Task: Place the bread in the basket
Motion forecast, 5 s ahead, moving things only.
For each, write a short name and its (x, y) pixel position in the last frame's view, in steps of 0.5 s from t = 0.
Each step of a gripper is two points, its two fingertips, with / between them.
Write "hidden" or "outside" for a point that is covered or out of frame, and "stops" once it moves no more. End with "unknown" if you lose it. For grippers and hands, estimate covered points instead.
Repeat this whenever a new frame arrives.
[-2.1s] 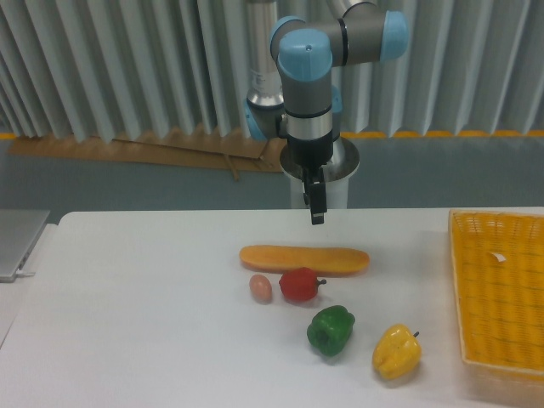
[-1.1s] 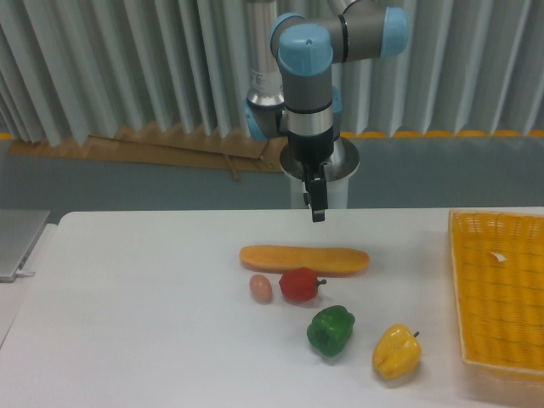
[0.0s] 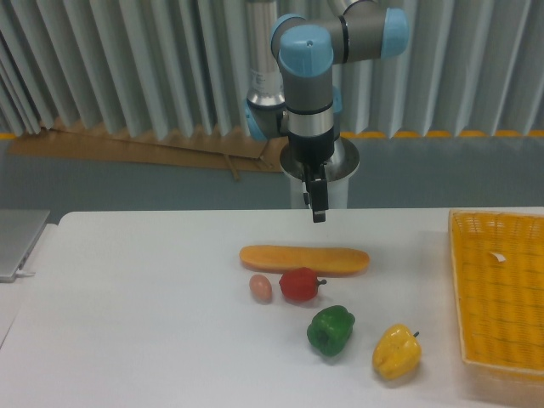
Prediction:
gripper: (319, 221)/(312, 192) (319, 222)/(312, 193) (330, 222)/(320, 193) (310, 215)/(299, 188) (317, 240)/(305, 208) (320, 256)/(308, 224) (335, 274)/(323, 243) (343, 277)/(332, 245) (332, 274)/(322, 242) (328, 275)/(319, 243) (329, 279)/(320, 246)

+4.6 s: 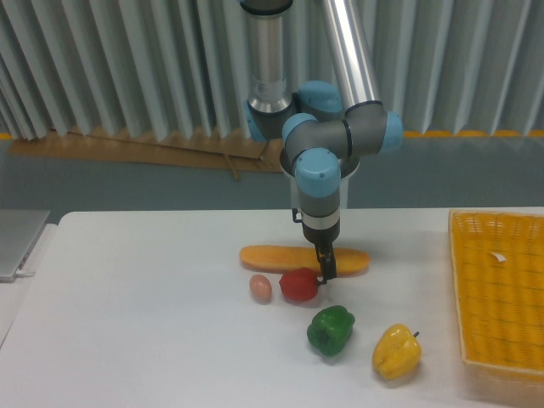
long baguette bread: (304, 259) (305, 260) (307, 259) (318, 257) (330, 255) (339, 243) (355, 228) (388, 219) (432, 212) (463, 213) (484, 229)
gripper: (328, 276)/(320, 244) (328, 278)/(321, 249) (328, 271)/(325, 258) (332, 268)/(329, 255) (351, 267)/(345, 255) (361, 249)/(354, 237) (380, 232)/(372, 220) (415, 223)/(408, 213) (450, 217)/(446, 208) (489, 221)/(485, 212) (510, 236)/(506, 227)

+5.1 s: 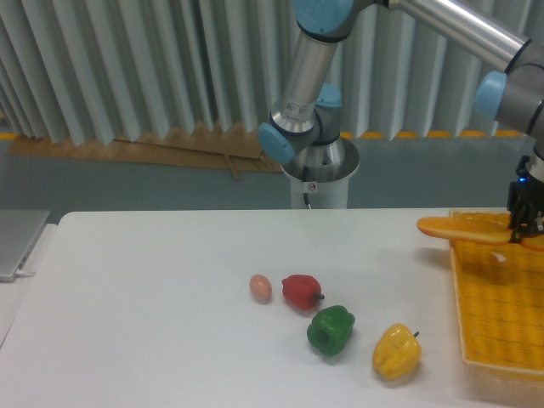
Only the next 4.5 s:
long baguette bread: (489, 233) (490, 234) (492, 238) (493, 243) (494, 246) stops
gripper: (515, 240)/(511, 231) (518, 240)/(515, 231) (512, 247)/(509, 237) (521, 258)/(513, 231) (525, 257)/(515, 225) (506, 247)/(493, 216) (478, 244)/(465, 213) (433, 246)/(421, 214) (383, 225)/(372, 193) (343, 217)/(332, 186)

